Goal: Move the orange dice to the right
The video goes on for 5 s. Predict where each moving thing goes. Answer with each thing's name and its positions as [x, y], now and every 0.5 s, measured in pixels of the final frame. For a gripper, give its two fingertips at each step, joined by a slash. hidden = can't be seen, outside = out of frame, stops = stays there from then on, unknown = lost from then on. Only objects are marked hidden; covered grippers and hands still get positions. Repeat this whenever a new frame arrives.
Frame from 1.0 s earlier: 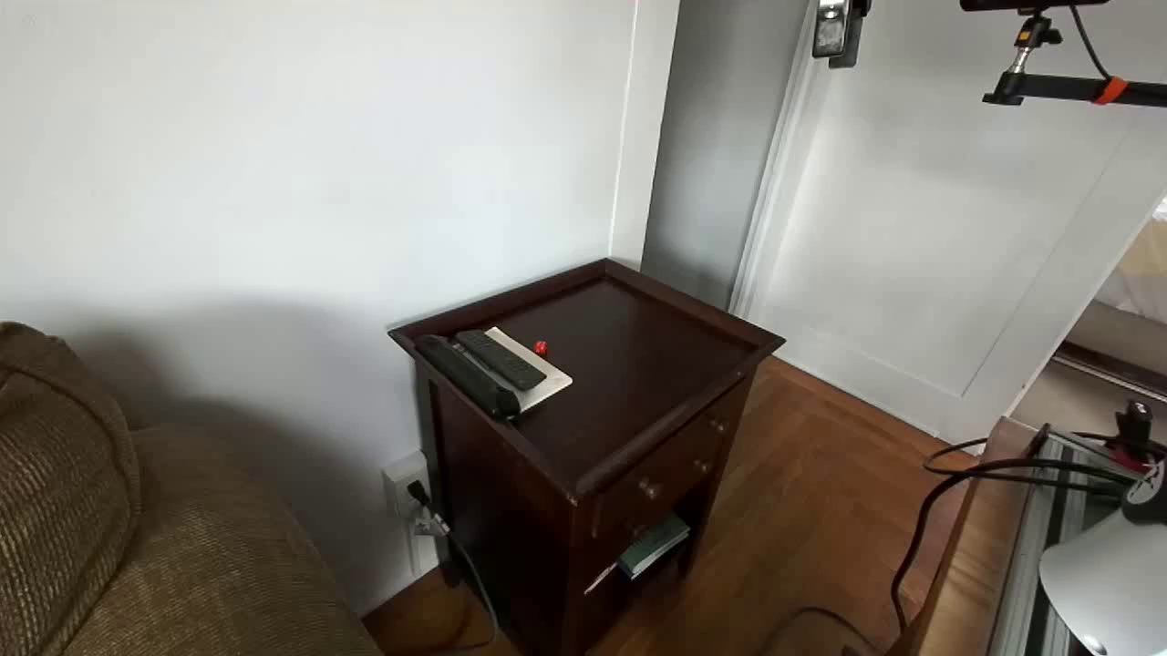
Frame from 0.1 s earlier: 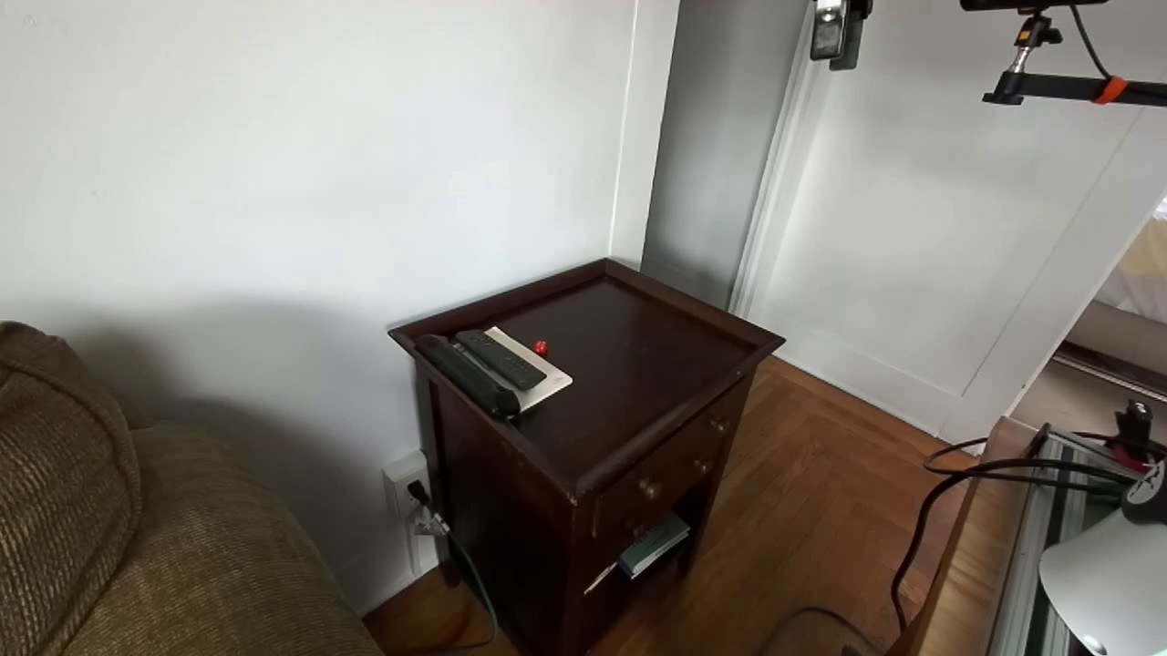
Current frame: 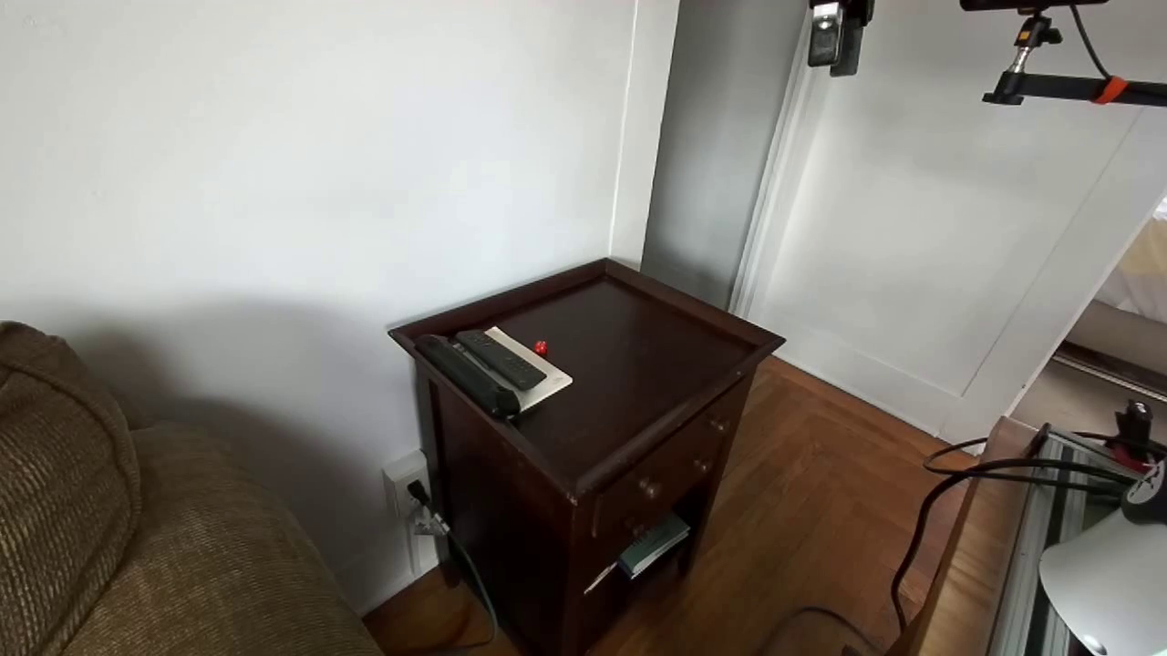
gripper: [843, 76]/[825, 70] [773, 167]/[730, 172] [688, 237]/[629, 240] [671, 246]/[611, 248] [670, 247]/[610, 249] [650, 260]/[590, 259] [625, 289]/[567, 286] [600, 314]/[545, 309] [581, 330]/[528, 323] [572, 340]/[521, 333] [557, 347]/[526, 343]

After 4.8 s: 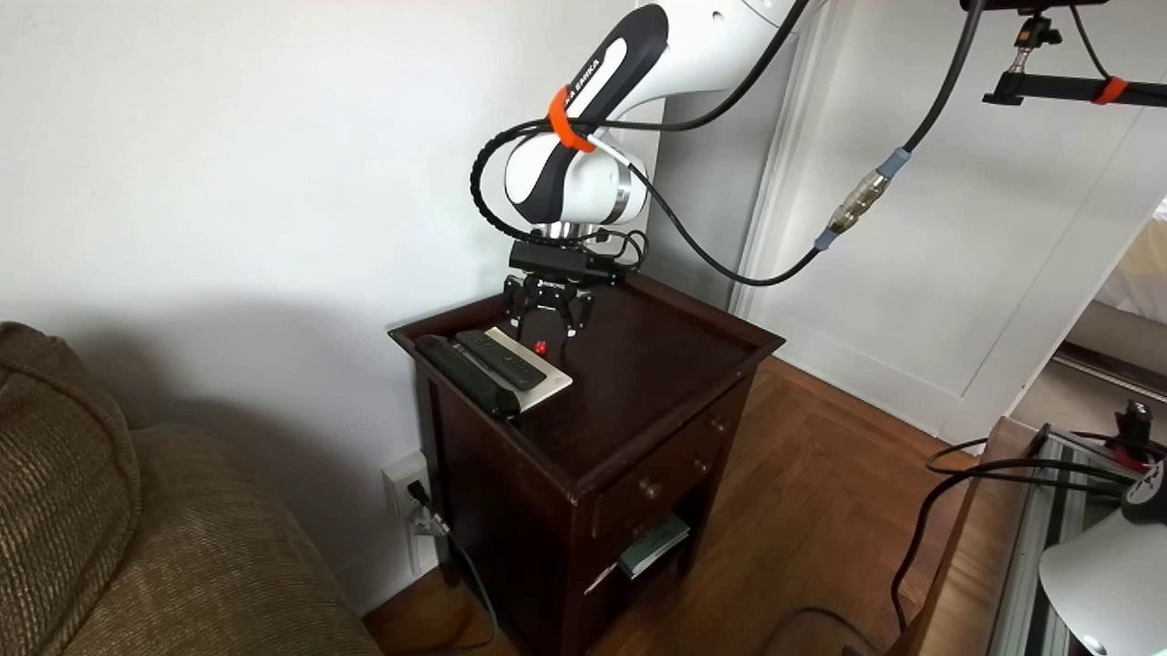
orange dice: [542, 346] [536, 346] [536, 344] [533, 290] [576, 235] [613, 209] [631, 204] [638, 235] [622, 335] [618, 302] [618, 302]
gripper: [564, 345]/[522, 339] [545, 346]/[533, 344] [544, 344]/[533, 343] [537, 292]/[526, 290] [584, 230]/[572, 230] [622, 205]/[610, 206] [638, 198]/[626, 199] [656, 205]/[637, 207] [684, 200]/[630, 205] stops

